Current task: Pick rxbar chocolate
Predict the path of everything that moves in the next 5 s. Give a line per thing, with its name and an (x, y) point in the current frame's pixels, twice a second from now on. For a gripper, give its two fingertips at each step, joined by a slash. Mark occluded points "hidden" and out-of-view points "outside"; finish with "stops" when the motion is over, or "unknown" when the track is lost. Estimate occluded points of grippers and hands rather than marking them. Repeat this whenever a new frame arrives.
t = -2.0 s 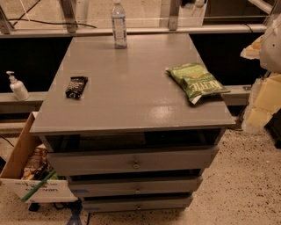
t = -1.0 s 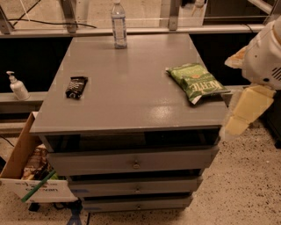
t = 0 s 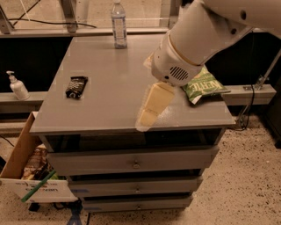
robot gripper: (141, 129)/(144, 64) (137, 128)/(141, 65) (125, 126)/(133, 69) (107, 115)/(118, 65) (90, 105)/(106, 62) (70, 103)/(88, 61) (53, 102)/(70, 61) (51, 104)/(68, 65) (61, 108)/(76, 69) (70, 106)/(83, 72) (77, 96)/(84, 76)

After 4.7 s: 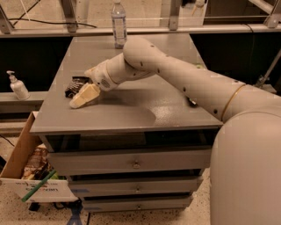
black chocolate rxbar: (77, 87) (73, 90) (72, 91) (72, 91) (72, 91) (72, 91) (72, 91) (72, 91) (72, 91) (73, 88) (72, 87)
robot gripper: (72, 105)/(85, 73) (79, 91)/(84, 78) (81, 83)/(83, 79) (80, 80)/(81, 77) (76, 77)/(77, 75) (71, 82)/(73, 75) (68, 90)/(76, 70) (67, 98)/(79, 64) (65, 99)/(78, 65) (68, 94)/(74, 78) (71, 91)/(73, 83)

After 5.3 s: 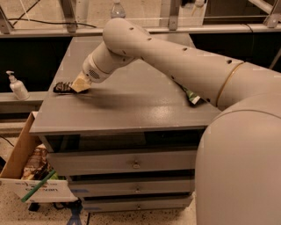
black chocolate rxbar: (71, 87) (77, 84) (84, 77) (91, 72) (98, 82) (102, 91) stops
robot gripper: (73, 89)/(74, 85) (79, 81)/(80, 78) (84, 67)/(85, 64) (89, 56)/(90, 53) (92, 50)/(92, 47) (93, 49)/(93, 47) (93, 57)/(93, 54) (93, 75)/(98, 64) (91, 98)/(108, 64) (95, 104)/(113, 64) (98, 107)/(115, 69)

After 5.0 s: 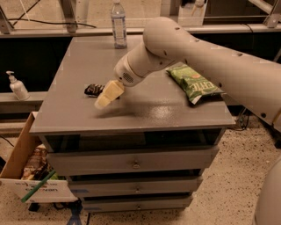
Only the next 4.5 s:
black chocolate rxbar: (102, 91) (101, 92) (100, 93) (100, 93) (101, 92) (105, 84) (107, 78) (107, 73) (106, 69) (104, 70)
robot gripper: (98, 107)/(115, 69) (102, 103)/(111, 79) (105, 99)/(109, 87) (106, 98)/(109, 90) (107, 96)/(109, 90) (109, 83)/(110, 79) (111, 74)/(112, 71) (111, 68)/(112, 66) (111, 64)/(111, 62) (110, 63)/(110, 61)

